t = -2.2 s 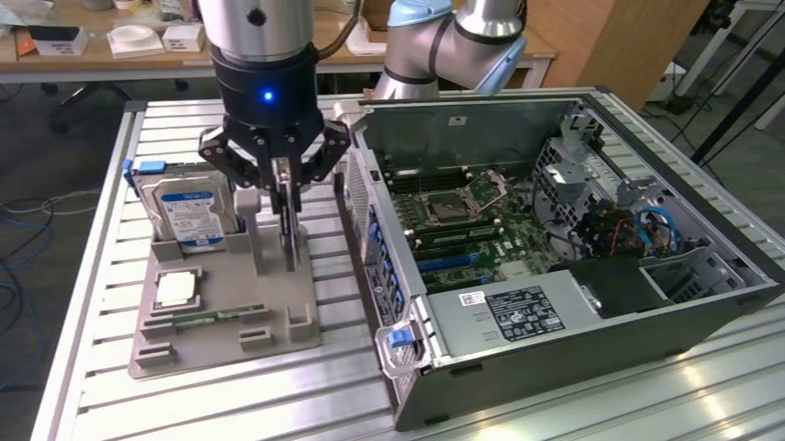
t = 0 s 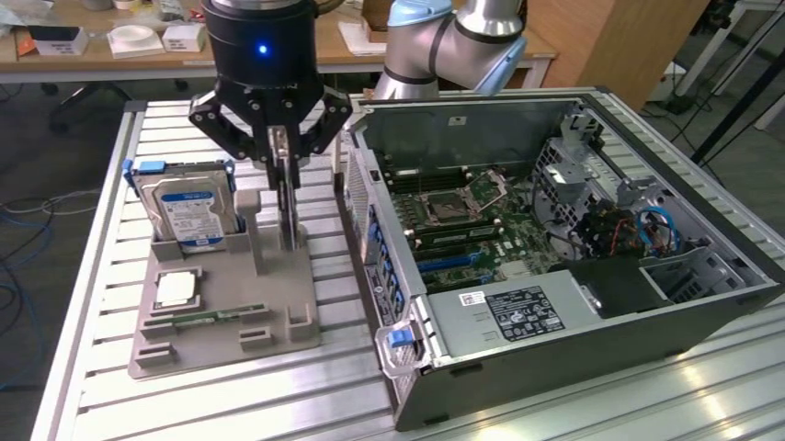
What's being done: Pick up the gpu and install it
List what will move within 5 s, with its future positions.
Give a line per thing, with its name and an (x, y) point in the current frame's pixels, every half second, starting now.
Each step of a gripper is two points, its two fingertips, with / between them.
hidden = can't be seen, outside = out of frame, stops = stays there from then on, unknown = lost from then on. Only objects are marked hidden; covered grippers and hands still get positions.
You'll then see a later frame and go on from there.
graphics card: (285, 187) (284, 180) (283, 172) (283, 164) (282, 155) (281, 150) (281, 148) (285, 148) (289, 148) (293, 147) (297, 147)
gripper: (293, 186)/(277, 187) (292, 179)/(276, 181) (292, 172)/(275, 173) (291, 164)/(274, 165) (290, 157)/(273, 158) (290, 152)/(272, 153) (290, 152)/(272, 153) (294, 151)/(276, 152) (298, 151)/(280, 152) (302, 151)/(284, 152) (306, 150)/(289, 151)

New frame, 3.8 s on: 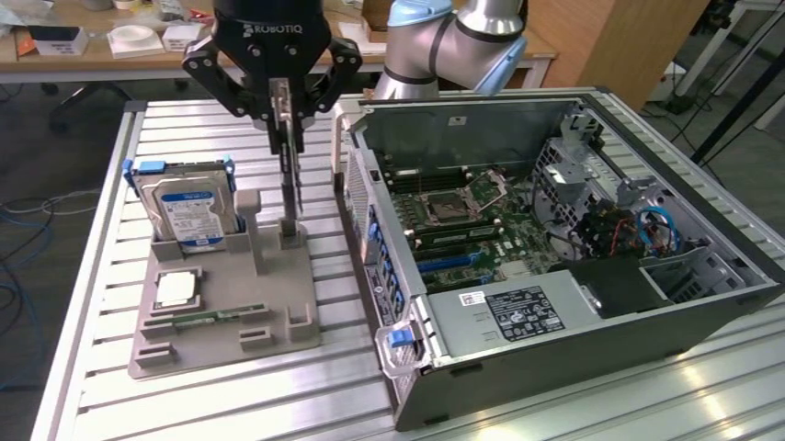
graphics card: (287, 148) (291, 147) (295, 147) (300, 147) (306, 146) (311, 146) (316, 145) (321, 145) (327, 145) (334, 145) (341, 144)
gripper: (297, 151)/(279, 152) (300, 151)/(282, 152) (305, 150)/(287, 152) (309, 150)/(291, 151) (314, 150)/(296, 151) (319, 149)/(301, 150) (323, 149)/(306, 150) (329, 148)/(312, 150) (334, 148)/(318, 149) (340, 147)/(323, 149) (346, 147)/(329, 148)

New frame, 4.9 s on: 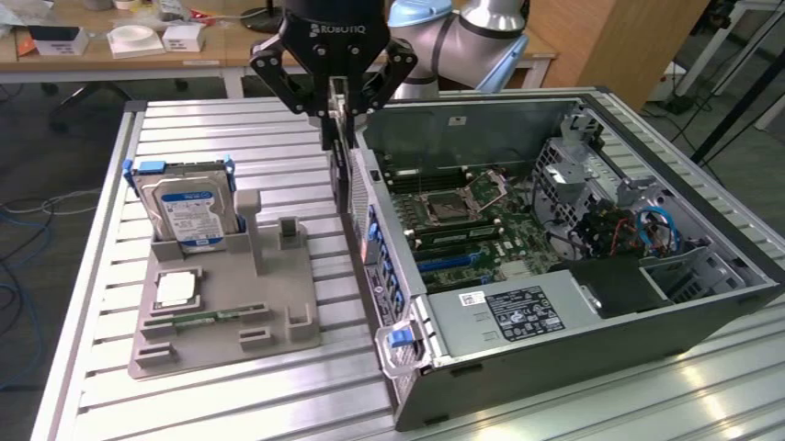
graphics card: (340, 145) (346, 144) (352, 143) (358, 143) (364, 142) (370, 142) (376, 142) (382, 141) (388, 141) (395, 140) (402, 140)
gripper: (345, 147)/(328, 148) (351, 147)/(335, 148) (358, 146)/(341, 147) (363, 145)/(347, 147) (369, 145)/(353, 146) (375, 144)/(359, 145) (380, 144)/(364, 145) (386, 144)/(370, 145) (391, 143)/(375, 144) (397, 143)/(382, 144) (404, 142)/(389, 143)

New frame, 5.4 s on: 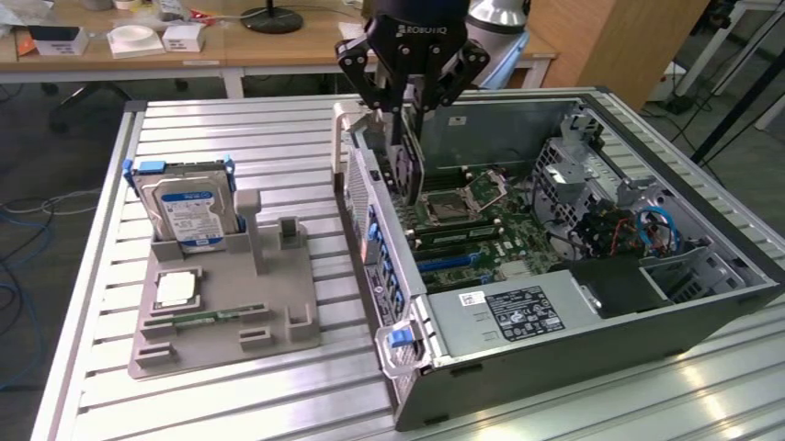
graphics card: (407, 140) (414, 139) (420, 138) (426, 138) (432, 138) (439, 137) (448, 136) (456, 136) (465, 136) (473, 135) (482, 134)
gripper: (410, 141)/(394, 142) (416, 141)/(401, 142) (423, 140)/(408, 141) (429, 140)/(414, 141) (435, 139)/(420, 140) (442, 139)/(428, 140) (451, 138)/(437, 139) (460, 137)/(445, 138) (470, 136)/(455, 137) (478, 136)/(464, 136) (487, 135)/(473, 136)

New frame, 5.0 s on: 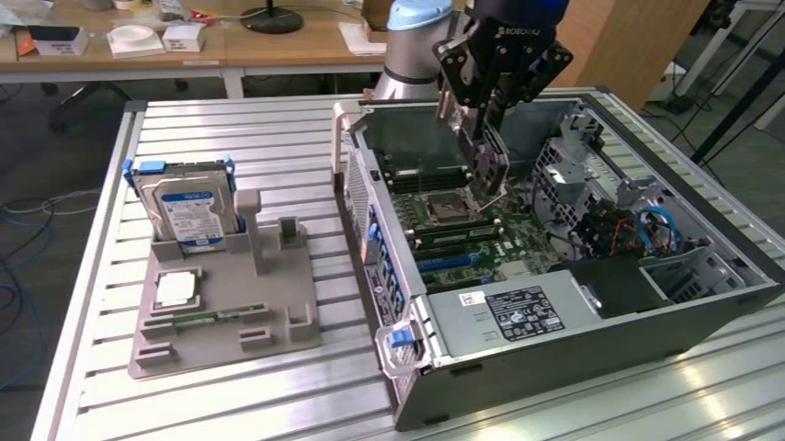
graphics card: (482, 134) (489, 133) (496, 132) (502, 132) (507, 132) (512, 131) (518, 131) (525, 130) (530, 130) stops
gripper: (487, 135)/(473, 136) (494, 134)/(481, 135) (501, 134)/(488, 135) (508, 133)/(495, 134) (514, 132)/(501, 133) (517, 132)/(504, 133) (526, 131)/(513, 132) (535, 131)/(522, 132) (543, 130)/(530, 131) stops

